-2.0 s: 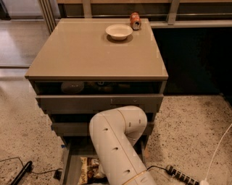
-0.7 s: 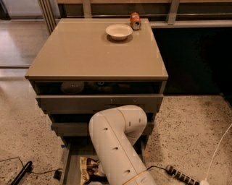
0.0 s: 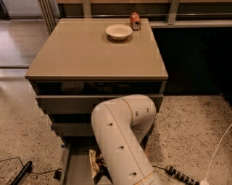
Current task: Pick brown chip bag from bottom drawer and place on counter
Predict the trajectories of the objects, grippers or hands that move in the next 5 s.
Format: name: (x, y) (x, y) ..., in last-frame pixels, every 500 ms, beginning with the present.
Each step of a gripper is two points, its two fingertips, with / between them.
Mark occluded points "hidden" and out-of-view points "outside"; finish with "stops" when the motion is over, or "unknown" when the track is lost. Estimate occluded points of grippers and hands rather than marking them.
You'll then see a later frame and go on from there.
brown chip bag: (111, 165) (116, 164) (125, 159) (137, 153) (141, 152) hidden hidden hidden (171, 138) (176, 142) (181, 146)
robot gripper with yellow fingers: (109, 161)/(105, 167) (114, 159)/(109, 166) (123, 155)/(119, 161) (136, 149)/(131, 156) (141, 147)/(136, 154) (145, 146)/(140, 153) (158, 142)/(152, 149) (167, 138)/(161, 145) (171, 133)/(165, 140) (175, 137)/(169, 144) (178, 141)/(172, 148)

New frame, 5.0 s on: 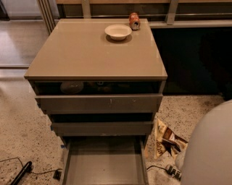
brown chip bag: (181, 146) (182, 142) (187, 133) (192, 126) (194, 121) (192, 117) (188, 111) (183, 105) (166, 98) (145, 93) (129, 92)
robot gripper with yellow fingers: (178, 141)/(172, 148) (179, 136)/(173, 143) (184, 126)/(177, 134) (189, 120)/(181, 127) (190, 115)/(181, 123) (189, 110)/(179, 118) (185, 104)/(175, 114) (181, 99)/(170, 109) (164, 92)/(154, 104) (143, 87)/(135, 99) (128, 86)/(121, 98)

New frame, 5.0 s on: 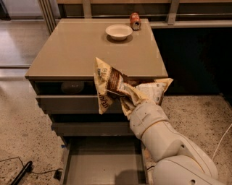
brown chip bag: (129, 92) (123, 77) (116, 61) (116, 58) (119, 47) (117, 33) (112, 36) (107, 39) (103, 44) (96, 50) (92, 53)
robot gripper with yellow fingers: (128, 86)/(121, 98) (121, 71)/(114, 82) (114, 56)/(108, 66) (114, 52)/(108, 62) (116, 41)/(111, 51) (113, 27)/(109, 37) (109, 31)/(105, 40) (105, 33)/(101, 43) (100, 38)/(96, 48) (93, 45)/(91, 55) (89, 48)/(88, 59)

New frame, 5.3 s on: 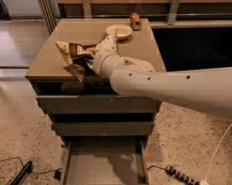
brown chip bag: (90, 55) (97, 38) (100, 33) (95, 31) (90, 28) (85, 33) (81, 37) (78, 42) (76, 45) (74, 48) (73, 49)
robot gripper with yellow fingers: (88, 50)/(86, 60) (95, 32)/(91, 43) (97, 26)/(93, 37) (92, 23)/(88, 34) (87, 20)/(83, 31) (83, 25)/(80, 35) (79, 30)/(77, 40) (76, 34)/(74, 44) (74, 38)/(73, 48) (73, 43)/(72, 52) (72, 44)/(71, 54)

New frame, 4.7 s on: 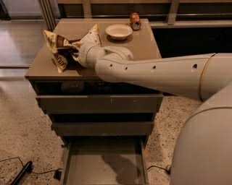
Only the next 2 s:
robot gripper with yellow fingers: (72, 44)/(71, 54) (72, 44)/(71, 54) (72, 45)/(71, 55) (74, 41)/(70, 58) (79, 27)/(68, 68)

